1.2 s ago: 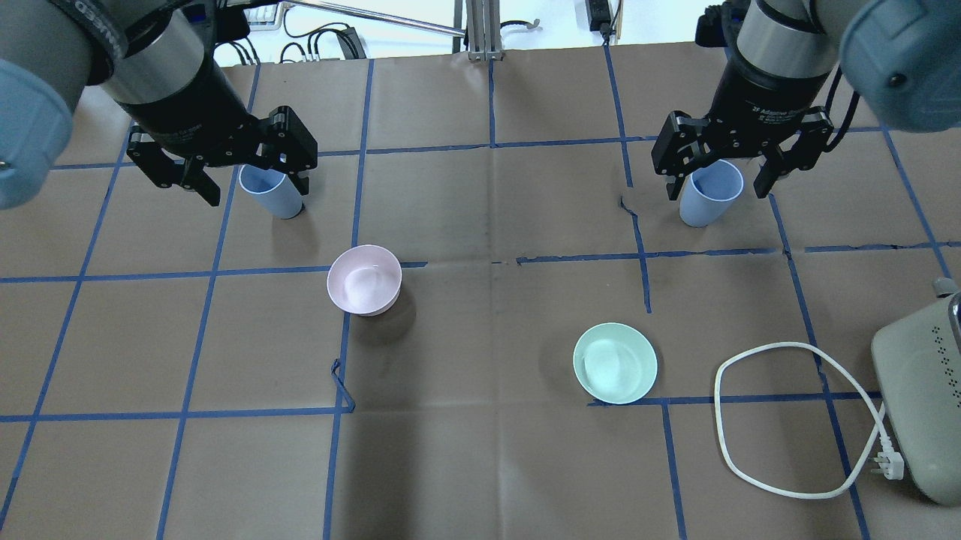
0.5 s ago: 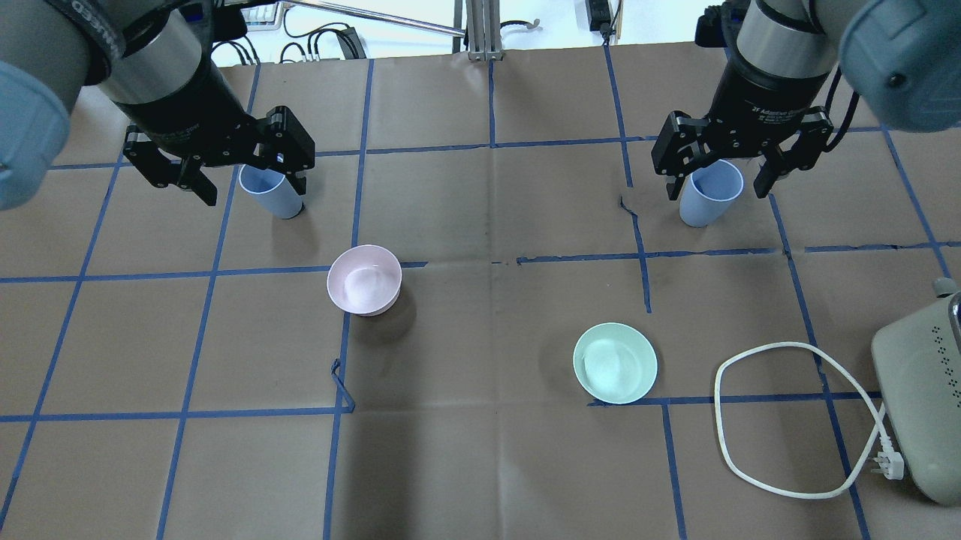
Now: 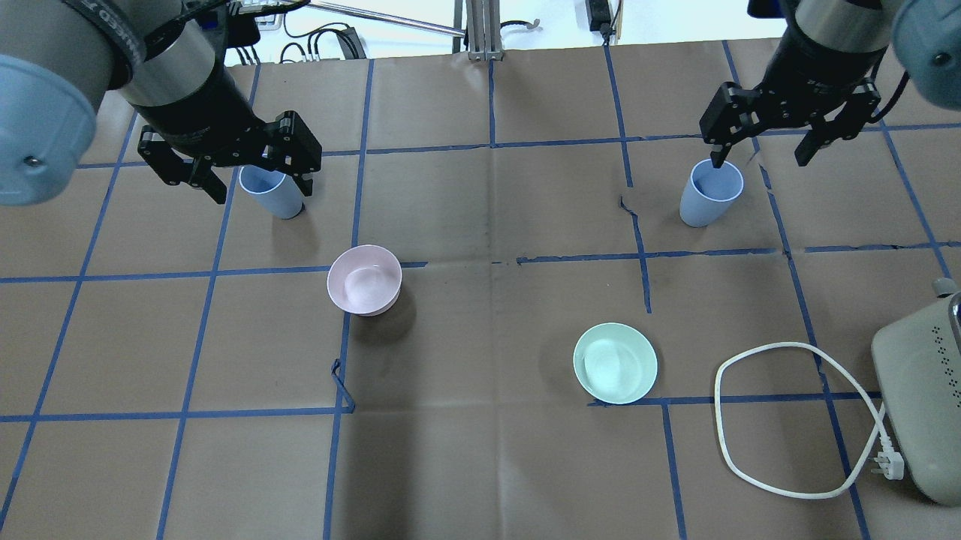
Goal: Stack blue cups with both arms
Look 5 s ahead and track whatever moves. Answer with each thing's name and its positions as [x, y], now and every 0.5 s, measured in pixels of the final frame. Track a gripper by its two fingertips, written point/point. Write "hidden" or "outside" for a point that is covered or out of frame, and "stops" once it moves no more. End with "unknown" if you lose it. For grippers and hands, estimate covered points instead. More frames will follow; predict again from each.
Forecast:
blue cup: [272, 186] [272, 186] [272, 186] [272, 186] [276, 185] [284, 176] [357, 152] hidden hidden hidden [479, 189]
blue cup: [710, 192] [710, 192] [710, 192] [710, 192] [710, 192] [712, 196] [713, 182] [731, 150] [746, 124] [729, 122] [703, 118]
robot's left gripper: [229, 198]/[307, 190] [237, 169]/[305, 163] [247, 155]/[305, 152] [265, 165]/[316, 164] [288, 179]/[317, 178] [304, 172]/[308, 172] [374, 148]/[378, 148] [478, 171]/[482, 170] [496, 188]/[509, 185] [468, 180]/[520, 169] [396, 168]/[460, 157]
robot's right gripper: [717, 162]/[794, 160] [779, 122]/[849, 119] [761, 128]/[825, 126] [735, 166]/[794, 166] [724, 190]/[779, 190] [732, 200]/[756, 201] [738, 180]/[742, 180] [755, 128]/[759, 128] [780, 117]/[785, 117] [778, 121]/[783, 121] [736, 114]/[740, 114]

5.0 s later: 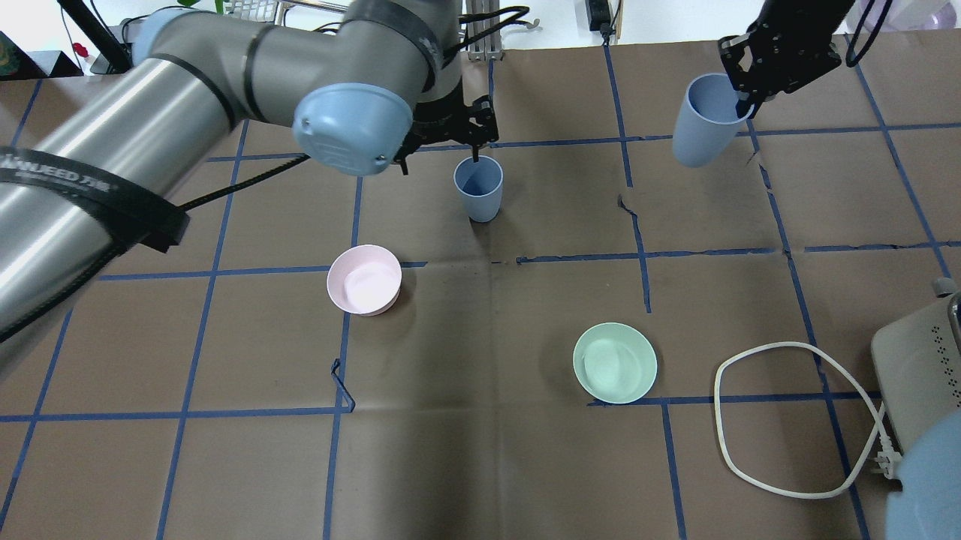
blue cup: [709, 118] [625, 117] [514, 132] [482, 143] [470, 151] [473, 160] [478, 170] stops
robot's left gripper: [406, 169]/[469, 157] [266, 174]/[340, 168] [227, 192]/[309, 188] [234, 188]/[314, 186] [239, 183]/[317, 177] stops
robot's right gripper: [741, 114]/[745, 115] [656, 115]/[660, 116] [542, 133]/[546, 134] [497, 143]/[500, 144] [494, 153]/[497, 154] [498, 166]/[501, 167] [492, 160]/[511, 165] [490, 112]/[547, 127] [587, 118]/[658, 125] [653, 175]/[733, 180] [659, 172]/[738, 178]

